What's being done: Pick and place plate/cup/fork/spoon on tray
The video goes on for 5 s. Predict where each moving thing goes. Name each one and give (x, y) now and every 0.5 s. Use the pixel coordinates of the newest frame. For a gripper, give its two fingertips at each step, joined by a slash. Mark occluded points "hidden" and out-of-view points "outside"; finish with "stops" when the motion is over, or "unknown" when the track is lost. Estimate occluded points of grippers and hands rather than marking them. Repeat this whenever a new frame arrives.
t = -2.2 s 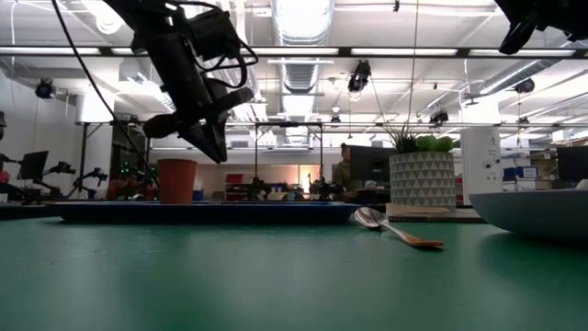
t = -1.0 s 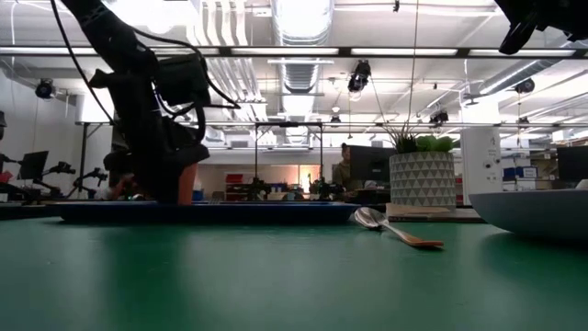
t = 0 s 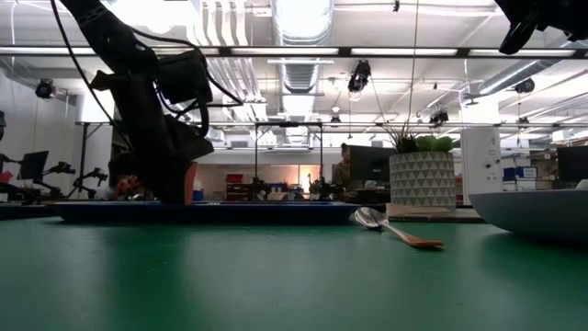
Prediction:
robot's left gripper: (178, 207)/(178, 207) (184, 204)/(184, 204) (193, 172)/(193, 172) (231, 105)/(231, 105) (234, 108)/(234, 108) (232, 111)/(232, 111) (225, 87)/(225, 87) (198, 44)/(198, 44) (192, 35)/(192, 35) (195, 34)/(195, 34) (206, 24)/(206, 24)
robot's right gripper: outside outside outside outside outside outside outside outside (390, 116)/(391, 117) (366, 163)/(367, 163) (361, 127)/(367, 132)

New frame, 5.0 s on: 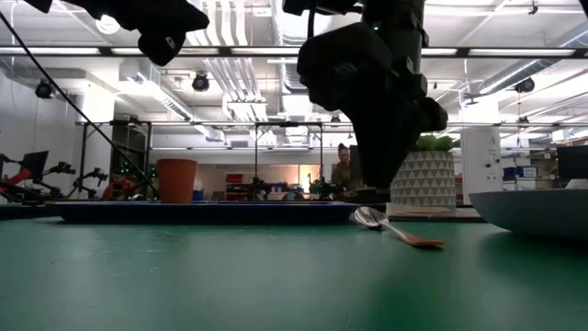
metal spoon with orange handle: (393, 228) (395, 228) (397, 228) (403, 228) (399, 208) (351, 141) (305, 133) (298, 147) (291, 159) (299, 182) (314, 200)
robot's left gripper: (206, 24)/(206, 24) (206, 23)/(206, 23) (205, 24)/(205, 24) (205, 24)/(205, 24) (205, 25)/(205, 25) (193, 34)/(193, 34) (181, 38)/(181, 38) (181, 41)/(181, 41) (184, 36)/(184, 36) stops
robot's right gripper: (361, 127)/(367, 132) (346, 116)/(367, 131) (364, 161)/(384, 167) (364, 191)/(376, 194) (358, 170)/(358, 170) (325, 89)/(326, 89) (306, 104)/(307, 104) (290, 109)/(290, 109) (265, 125)/(265, 125) (306, 152)/(306, 152) (305, 170)/(305, 170)

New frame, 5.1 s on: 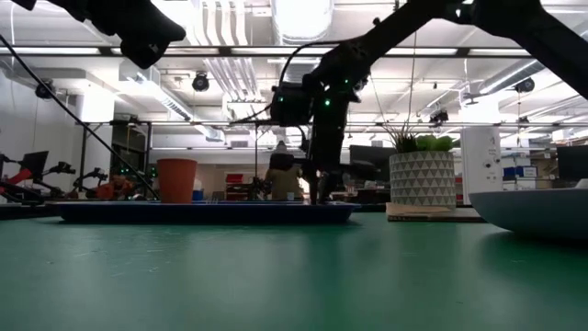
robot's left gripper: (183, 36)/(183, 36) (184, 36)/(184, 36) (184, 36)/(184, 36) (188, 35)/(188, 35) (229, 40)/(229, 40) (275, 106)/(275, 106) (323, 142)/(323, 142) (318, 185)/(318, 185) (307, 189)/(307, 189) (302, 194)/(313, 191) (296, 196)/(310, 192)
robot's right gripper: (305, 177)/(305, 177) (300, 180)/(300, 180) (293, 170)/(303, 173) (346, 128)/(351, 128) (364, 84)/(364, 85) (368, 20)/(368, 22) outside outside stops

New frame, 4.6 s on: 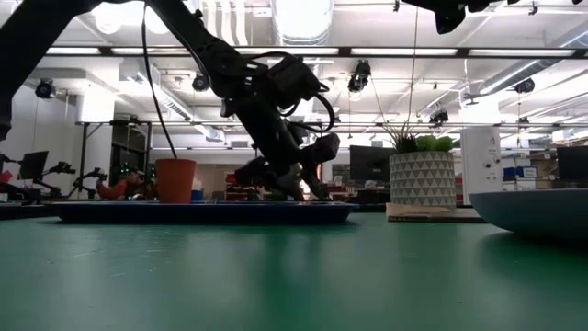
robot's left gripper: (301, 193)/(314, 190) (294, 198)/(309, 195) (297, 197)/(311, 193) (303, 185)/(317, 181) (294, 138)/(306, 133) (287, 107)/(297, 101) (321, 130)/(327, 120) (303, 184)/(316, 179) (305, 196)/(319, 192) (298, 209)/(312, 208) (299, 210)/(305, 209)

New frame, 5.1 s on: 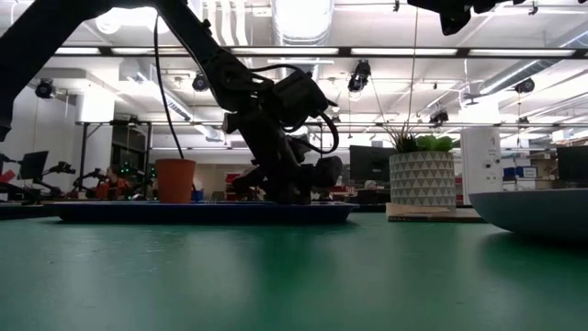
robot's left gripper: (300, 209)/(305, 209) (308, 204)/(312, 203) (306, 199)/(317, 196) (292, 199)/(296, 199) (302, 208)/(302, 208) (315, 200)/(315, 200) (322, 136)/(322, 136) (256, 74)/(256, 74) (221, 36)/(221, 36) (218, 31)/(218, 31) (218, 31)/(218, 31)
robot's right gripper: outside outside outside outside outside outside outside (404, 1)/(403, 3) outside (450, 82)/(450, 84) (478, 108)/(476, 122)

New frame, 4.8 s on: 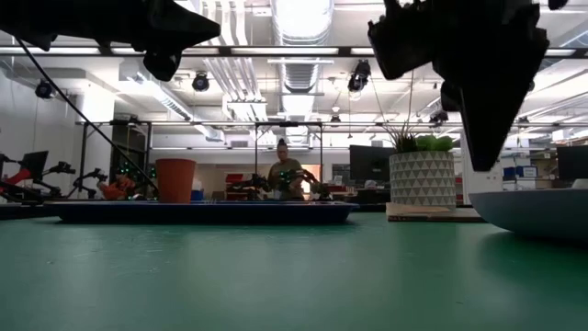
light blue plate: (568, 214) (568, 214) (560, 199) (552, 184) (544, 169) (423, 112) (317, 79) (268, 137) (235, 173) (241, 179) (248, 185)
robot's left gripper: (218, 31)/(218, 31) (218, 31)/(218, 31) (218, 31)/(218, 31) (218, 31)/(218, 31) (218, 31)/(218, 31) (218, 31)/(218, 31) (218, 28)/(218, 28) outside (209, 2)/(209, 2) outside outside
robot's right gripper: (466, 103)/(466, 111) (486, 105)/(487, 125) (530, 173)/(534, 179) (545, 165)/(545, 166) (568, 96)/(568, 96) outside outside (289, 87)/(289, 87) (254, 125)/(254, 125) (261, 137)/(261, 137) (265, 142)/(265, 142)

